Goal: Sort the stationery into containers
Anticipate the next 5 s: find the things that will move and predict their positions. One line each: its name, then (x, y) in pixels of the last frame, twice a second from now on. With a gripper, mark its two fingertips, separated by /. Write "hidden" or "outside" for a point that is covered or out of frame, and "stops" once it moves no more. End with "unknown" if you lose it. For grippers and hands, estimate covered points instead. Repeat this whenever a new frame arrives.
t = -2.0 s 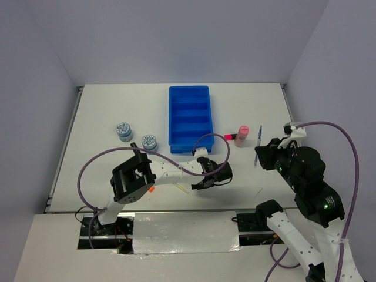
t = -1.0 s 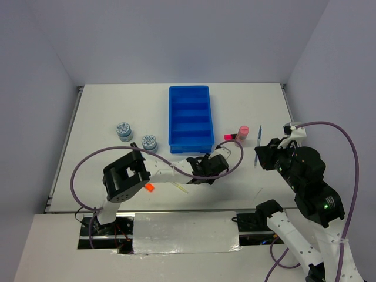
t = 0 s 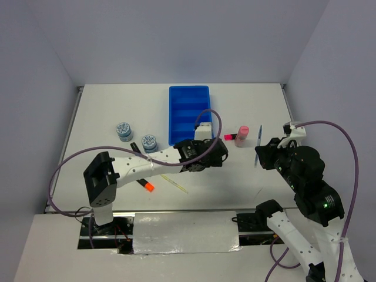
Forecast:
blue pen: (258, 146) (260, 146) (261, 147) (261, 147) (261, 147) (258, 148) (250, 151) (218, 162) (203, 167) (198, 164) (199, 160)
clear pen cap: hidden hidden hidden hidden hidden hidden hidden (187, 131) (194, 135) (197, 132) (199, 133)
robot's left gripper: (195, 159)/(216, 158) (194, 179)/(210, 167) (197, 178)/(210, 166) (199, 178)/(211, 167) (199, 178)/(208, 171) (204, 177)/(206, 176) (199, 166)/(200, 165) (186, 132)/(188, 133) (196, 135)/(197, 136) (196, 133)/(197, 134) (199, 135)/(200, 136)
robot's right gripper: (256, 145)/(258, 145) (258, 145)/(260, 145) (259, 145)/(261, 145) (258, 146)/(261, 145) (258, 146)/(260, 145) (258, 146)/(261, 146) (246, 150)/(248, 149) (217, 159)/(218, 158) (200, 166)/(200, 164) (195, 164)/(196, 163) (196, 160)/(197, 159)

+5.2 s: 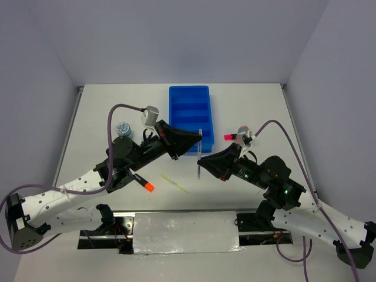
blue pen: (199, 158) (200, 157) (202, 156) (203, 152) (201, 154) (199, 156) (198, 157) (197, 152) (193, 149) stops
clear pen cap: (200, 134) (200, 134) (203, 136) (203, 134) (202, 137) (200, 140) (197, 140) hidden hidden hidden (186, 135)
robot's left gripper: (200, 134)/(201, 136) (200, 135)/(201, 136) (202, 138)/(203, 139) (206, 143)/(206, 143) (205, 148)/(205, 148) (201, 139)/(206, 150) (197, 131)/(202, 139) (200, 134)/(200, 135) (195, 131)/(195, 132) (194, 134)/(194, 135) (191, 134)/(192, 134)
robot's right gripper: (197, 159)/(197, 158) (197, 159)/(198, 157) (200, 158)/(200, 156) (200, 153)/(201, 152) (195, 156)/(196, 154) (194, 158)/(195, 155) (193, 158)/(193, 156) (192, 154)/(193, 152) (185, 148)/(186, 145) (188, 150)/(189, 148) (189, 147)/(190, 144)

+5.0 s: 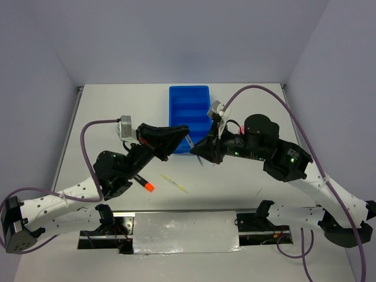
blue pen: (194, 149) (191, 147) (188, 135) hidden hidden hidden hidden hidden hidden (190, 138) (190, 138)
clear pen cap: (186, 135) (183, 137) (178, 127) hidden hidden hidden hidden hidden hidden (178, 138) (178, 138)
robot's left gripper: (191, 134)/(192, 134) (182, 132)/(196, 140) (139, 115)/(161, 113) (108, 140)/(133, 141) (111, 147)/(135, 150) (108, 147)/(132, 150) (106, 146)/(130, 149) (106, 146)/(130, 148) (106, 146)/(130, 148) (107, 147)/(131, 149) (109, 147)/(133, 148)
robot's right gripper: (189, 147)/(190, 144) (188, 148)/(188, 146) (187, 137)/(188, 135) (185, 132)/(185, 130) (189, 134)/(189, 132) (193, 131)/(193, 129) (193, 130)/(193, 128) (192, 129)/(193, 127) (190, 135)/(191, 133) (191, 137)/(192, 131) (191, 122)/(206, 110)

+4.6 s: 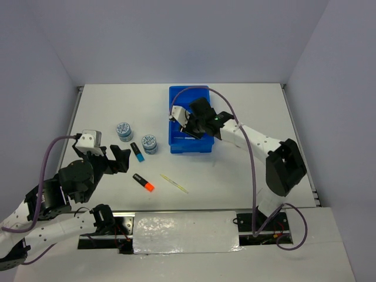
clear pen cap: (214, 163) (214, 163) (214, 163) hidden hidden hidden hidden hidden hidden hidden (219, 181)
robot's left gripper: (107, 147)/(131, 149) (108, 146)/(133, 147) (160, 154)/(180, 159) (211, 159)/(223, 164) (208, 162)/(218, 168) (210, 161)/(217, 166) (213, 162)/(217, 165) (215, 175)/(217, 179) (215, 176)/(217, 182) (212, 173)/(219, 186) (218, 164)/(238, 164)
robot's right gripper: (190, 134)/(193, 127) (193, 124)/(209, 115) (232, 139)/(247, 140) (263, 143)/(274, 145) (260, 150)/(271, 151) (256, 151)/(266, 151) (254, 152)/(264, 152) (255, 153)/(266, 152) (255, 153)/(266, 152) (258, 153)/(268, 152) (269, 149)/(280, 150)

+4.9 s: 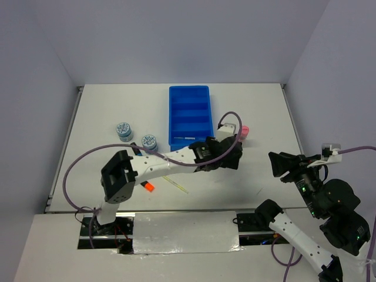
robot's left gripper: (215, 157)/(235, 161) (208, 180)/(226, 177) (210, 178)/(227, 176) (208, 181)/(224, 179) (209, 181)/(222, 180) (213, 180)/(222, 180) (213, 174)/(220, 179) (210, 171)/(217, 179) (203, 168)/(215, 181) (212, 167)/(231, 173) (201, 183)/(218, 180)

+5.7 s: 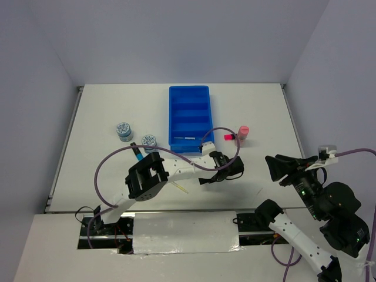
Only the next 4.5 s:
clear pen cap: hidden hidden hidden hidden hidden (99, 139) (104, 138) (145, 132) (174, 132) (178, 132)
yellow pen: (175, 183) (175, 183) (175, 183) (175, 183) (174, 183) (173, 182) (172, 182) (180, 171) stops
robot's left gripper: (201, 178)/(215, 174) (205, 179)/(210, 177) (204, 177)/(207, 177) (121, 122)/(124, 120) (101, 137)/(104, 136) (99, 139)/(102, 138) (103, 139)/(106, 138) (143, 132)/(145, 131) (173, 128)/(173, 129) (178, 129)/(178, 130)
robot's right gripper: (265, 153)/(275, 152) (263, 154)/(274, 152) (262, 154)/(272, 153) (219, 156)/(227, 153) (171, 178)/(181, 169) (168, 182)/(176, 175) (172, 182)/(172, 182) (179, 170)/(179, 170) stops

